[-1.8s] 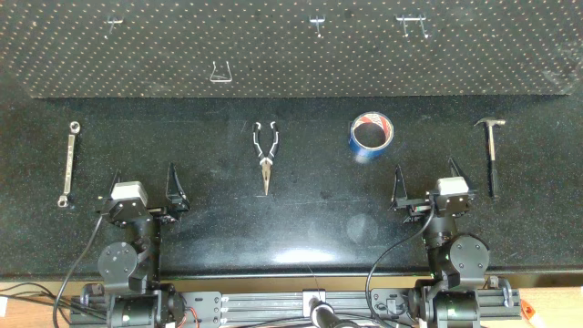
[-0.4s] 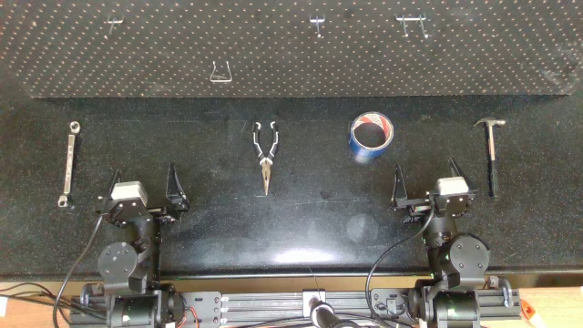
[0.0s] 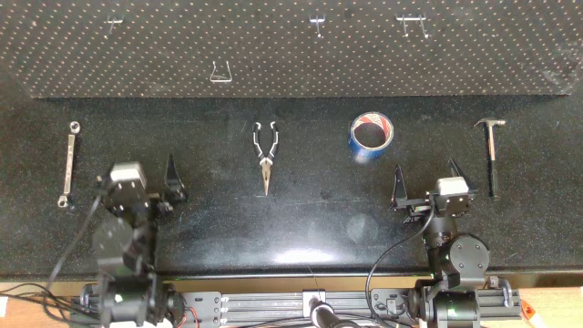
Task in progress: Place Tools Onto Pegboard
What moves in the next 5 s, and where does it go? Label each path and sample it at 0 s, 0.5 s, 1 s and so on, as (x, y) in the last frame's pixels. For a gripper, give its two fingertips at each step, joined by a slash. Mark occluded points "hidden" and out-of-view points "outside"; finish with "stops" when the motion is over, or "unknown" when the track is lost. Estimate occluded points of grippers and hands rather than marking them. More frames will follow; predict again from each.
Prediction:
silver ring wrench: (69, 164) (69, 164) (69, 164) (69, 164) (69, 164) (69, 164) (67, 164) (44, 150) (83, 103) (118, 77) (118, 76)
robot's left gripper: (118, 163)/(168, 157) (7, 188)/(67, 170) (5, 211)/(56, 201) (26, 174)/(71, 176) (34, 170)/(76, 164) (55, 166)/(78, 165) (63, 166)/(67, 166) (66, 169)/(68, 168) (101, 89)/(104, 89) (108, 95)/(110, 95) (110, 90)/(112, 90)

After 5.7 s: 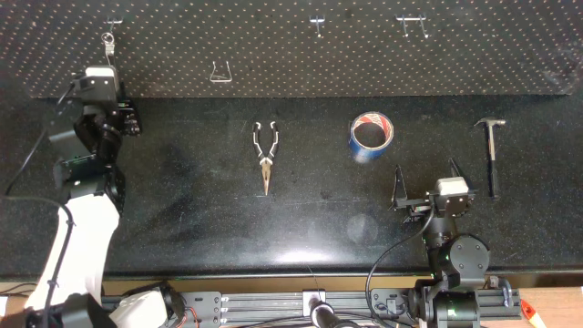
silver ring wrench: (118, 76) (125, 65) (130, 56) stops
robot's left gripper: (115, 84)/(117, 84) (95, 83)/(140, 83) (98, 145)/(148, 138) (105, 160)/(154, 147) (223, 162)/(269, 158) (238, 138)/(282, 131) (243, 134)/(285, 129) (247, 134)/(289, 134) (243, 140)/(284, 137) (241, 142)/(282, 140) (244, 139)/(285, 134)

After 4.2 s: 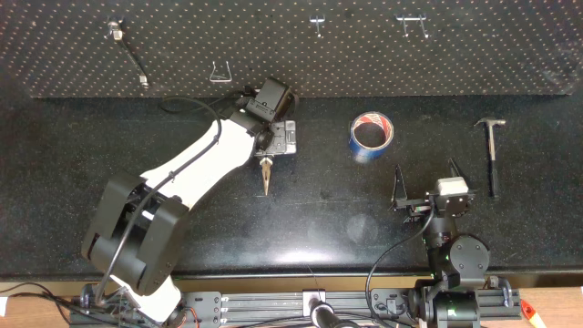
needle-nose pliers: (266, 156) (266, 156) (266, 156) (266, 156) (267, 156) (267, 156) (248, 140) (220, 117) hidden hidden hidden
robot's left gripper: (243, 142)/(284, 139) (243, 140)/(283, 136) (245, 141)/(286, 136) (249, 140)/(282, 136) (255, 139)/(278, 137) (255, 139)/(278, 137) (247, 146)/(270, 144) (171, 42)/(200, 36) (177, 4)/outside (216, 24)/(244, 25) (193, 31)/(222, 29)

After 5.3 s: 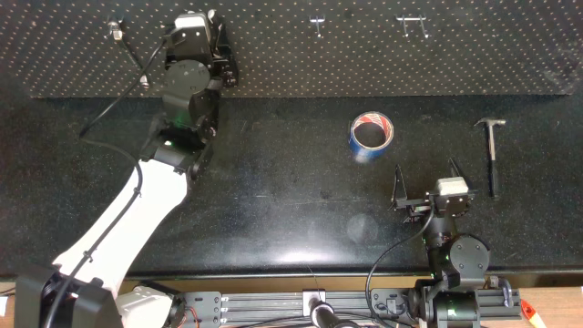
needle-nose pliers: (211, 55) (210, 52) (213, 57) (217, 65) (220, 69) stops
robot's left gripper: (191, 30)/(220, 27) (187, 27)/(215, 24) (189, 31)/(216, 28) (147, 58)/(202, 52) (107, 157)/(160, 155) (127, 170)/(177, 166) stops
robot's right gripper: (402, 169)/(451, 162) (402, 169)/(450, 162) (402, 169)/(451, 162) (402, 169)/(451, 162) (402, 169)/(451, 162) (402, 169)/(451, 162) (402, 169)/(451, 162) (401, 168)/(449, 162) (364, 125)/(410, 120) (339, 127)/(380, 127) (338, 136)/(373, 137)

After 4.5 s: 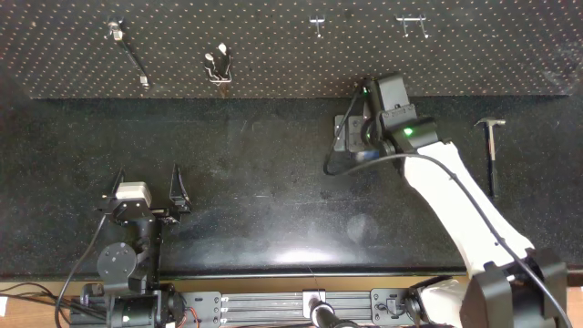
blue tape roll: (371, 135) (371, 136) (372, 138) (359, 103) (334, 49) (321, 39) stops
robot's right gripper: (339, 127)/(380, 127) (338, 136)/(373, 137) (354, 141)/(362, 141) (346, 117)/(347, 117) (312, 62)/(314, 62) (301, 54)/(302, 53) (314, 65)/(364, 41) (475, 113)/(524, 128) (497, 135)/(545, 154) (507, 157)/(559, 157) (490, 173)/(532, 169)

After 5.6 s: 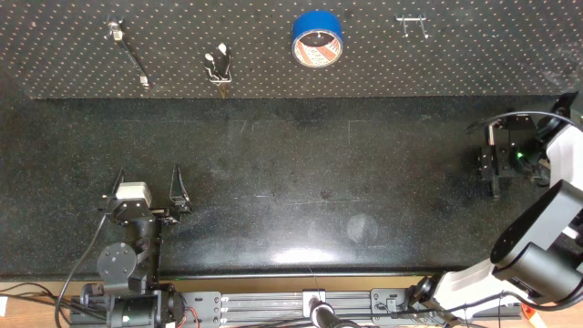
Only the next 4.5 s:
robot's right gripper: (485, 168)/(527, 169) (477, 178)/(517, 175) (481, 176)/(522, 174) (481, 173)/(523, 171) (484, 172)/(517, 171) (483, 173)/(515, 173) (493, 173)/(507, 173) (495, 173)/(505, 173) stops

